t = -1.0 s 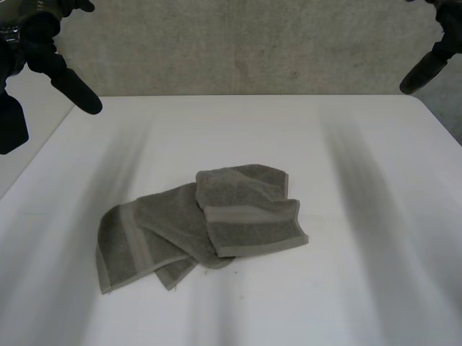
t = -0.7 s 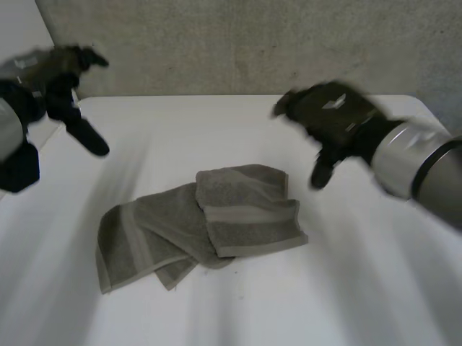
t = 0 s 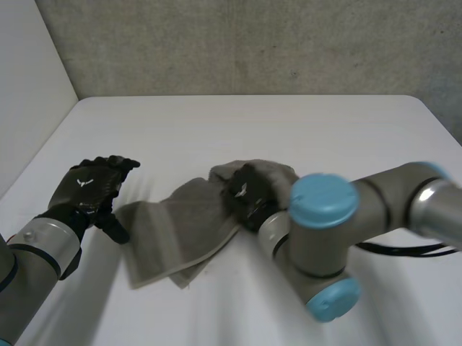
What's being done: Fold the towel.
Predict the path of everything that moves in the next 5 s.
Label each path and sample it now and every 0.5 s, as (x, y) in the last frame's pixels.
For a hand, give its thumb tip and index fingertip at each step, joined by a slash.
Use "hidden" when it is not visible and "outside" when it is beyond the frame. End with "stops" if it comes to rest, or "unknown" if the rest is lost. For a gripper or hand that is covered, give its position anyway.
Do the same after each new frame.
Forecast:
gray towel: (207, 216) (285, 205) (285, 207) (285, 205) (286, 204) (288, 202) (277, 195) (262, 216) (244, 228) stops
left robot hand: (124, 239)/(138, 164) (165, 256)/(185, 182) (210, 241)/(222, 163) (200, 244)/(209, 169) (205, 236)/(213, 180) (216, 216)/(223, 193) (195, 158)/(202, 144) (120, 181)/(128, 164) (146, 169)/(151, 110) (132, 241)/(148, 174) (172, 249)/(192, 186)
right robot hand: (236, 215)/(224, 197) (313, 191)/(302, 169) (246, 210)/(231, 191) (280, 215)/(264, 179) (338, 221)/(322, 183) (341, 210)/(329, 185) (365, 162)/(354, 146) (380, 151)/(365, 136) (352, 171)/(326, 126) (352, 257)/(318, 202) (343, 252)/(319, 190)

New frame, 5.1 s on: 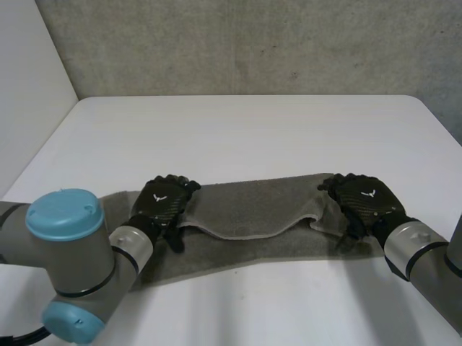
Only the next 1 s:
gray towel: (244, 228) (244, 228) (245, 78)
left robot hand: (178, 249)/(199, 187) (184, 219)/(195, 198) outside
right robot hand: (341, 249)/(319, 187) (310, 216)/(300, 195) outside

